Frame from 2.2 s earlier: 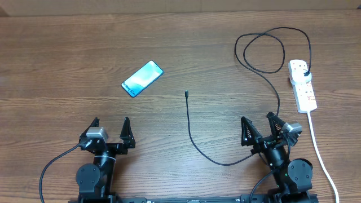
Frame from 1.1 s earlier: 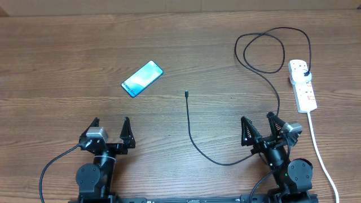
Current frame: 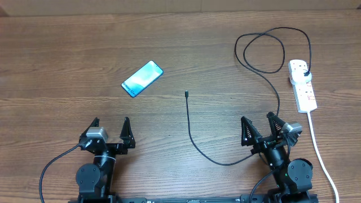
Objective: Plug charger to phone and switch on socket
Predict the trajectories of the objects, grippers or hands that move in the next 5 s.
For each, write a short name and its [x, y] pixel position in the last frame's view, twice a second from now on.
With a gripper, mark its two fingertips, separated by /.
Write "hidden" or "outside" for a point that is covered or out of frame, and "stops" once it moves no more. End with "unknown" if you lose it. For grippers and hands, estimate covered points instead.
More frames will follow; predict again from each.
robot's left gripper: [99, 120]/[127, 118] [99, 120]/[127, 118] [99, 120]/[127, 118] [110, 123]/[137, 125] [106, 113]/[135, 113] [103, 97]/[132, 95] [106, 101]/[134, 98] [110, 100]/[138, 102] [110, 87]/[138, 93] [109, 74]/[134, 85] [125, 77]/[145, 92]

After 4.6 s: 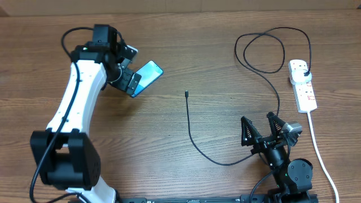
blue-screen smartphone: [142, 78] [142, 78] [142, 78] [142, 78] [142, 78] [142, 78] [141, 79] [141, 82] [149, 86] [159, 86] [167, 84]
robot's left gripper: [111, 76]/[135, 87] [126, 77]/[145, 92] [126, 71]/[145, 87] [128, 77]/[145, 93] [127, 78]/[145, 93] [126, 82]/[143, 95] [126, 86]/[143, 96] [125, 91]/[142, 97] [136, 98]/[154, 101] [151, 102]/[169, 100] [161, 97]/[179, 93]

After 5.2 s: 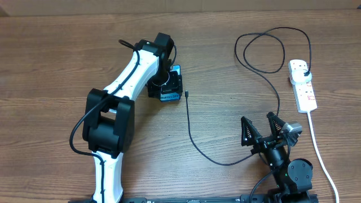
blue-screen smartphone: [170, 83] [174, 86] [178, 89] [179, 89] [179, 89] [179, 89] [179, 89] [175, 91] stops
robot's left gripper: [162, 97]/[180, 94] [164, 105]/[181, 103] [161, 105]/[186, 102] [164, 95]/[189, 92] [165, 89]/[189, 82] [164, 87]/[188, 80] [166, 92]/[190, 86] [161, 96]/[185, 91] [159, 96]/[183, 92] [161, 96]/[185, 92] [163, 97]/[187, 92]

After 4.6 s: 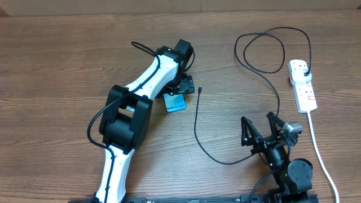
robot's left gripper: [162, 96]/[186, 92] [163, 97]/[187, 93] [163, 98]/[187, 94] [162, 100]/[186, 94] [161, 99]/[185, 92] [160, 98]/[183, 91] [161, 97]/[181, 92] [162, 97]/[180, 92] [162, 97]/[180, 92] [162, 97]/[180, 92] [160, 102]/[177, 97]

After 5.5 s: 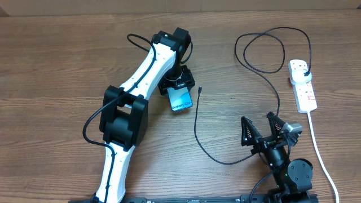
blue-screen smartphone: [177, 91] [185, 92] [188, 92] [188, 91] [188, 89] [187, 88] [187, 88] [187, 87] [187, 87] [183, 90] [182, 93]
robot's left gripper: [170, 96]/[188, 89] [179, 99]/[197, 91] [182, 98]/[199, 90] [183, 97]/[200, 88] [182, 95]/[198, 84] [183, 95]/[199, 84] [184, 95]/[199, 83] [185, 94]/[200, 82] [183, 93]/[199, 82] [191, 87]/[192, 86] [186, 85]/[190, 81]
robot's right gripper: [245, 118]/[269, 114] [227, 136]/[238, 125] [225, 137]/[234, 128] [215, 119]/[230, 119] [199, 103]/[216, 109] [192, 103]/[208, 107] [189, 90]/[201, 94] [193, 93]/[200, 97] [193, 95]/[197, 97] [193, 97]/[194, 97] [193, 98]/[193, 98]

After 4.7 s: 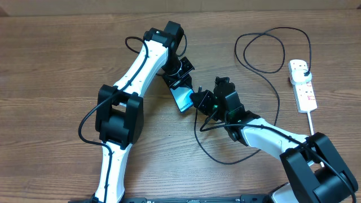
blue-screen smartphone: [180, 92] [183, 94] [197, 78] [214, 74] [212, 68] [208, 62] [204, 59] [199, 56] [194, 57] [190, 58] [174, 59]
robot's left gripper: [191, 86]/[191, 86] [169, 83]/[188, 67] [159, 67]/[181, 53] [182, 75]/[198, 64] [193, 72]/[204, 64] [198, 62]/[204, 54] [208, 57]/[210, 48] [208, 52]/[208, 48] [207, 50]/[207, 49] [202, 52]/[202, 52] [178, 58]/[178, 57]
robot's right gripper: [193, 97]/[193, 97] [195, 98]/[195, 98] [211, 84]/[211, 84] [226, 80]/[226, 80] [224, 75]/[224, 75] [221, 69]/[221, 69] [215, 68]/[215, 68] [216, 64]/[216, 64] [217, 61]/[217, 61] [215, 57]/[220, 66] [212, 77]/[225, 81]

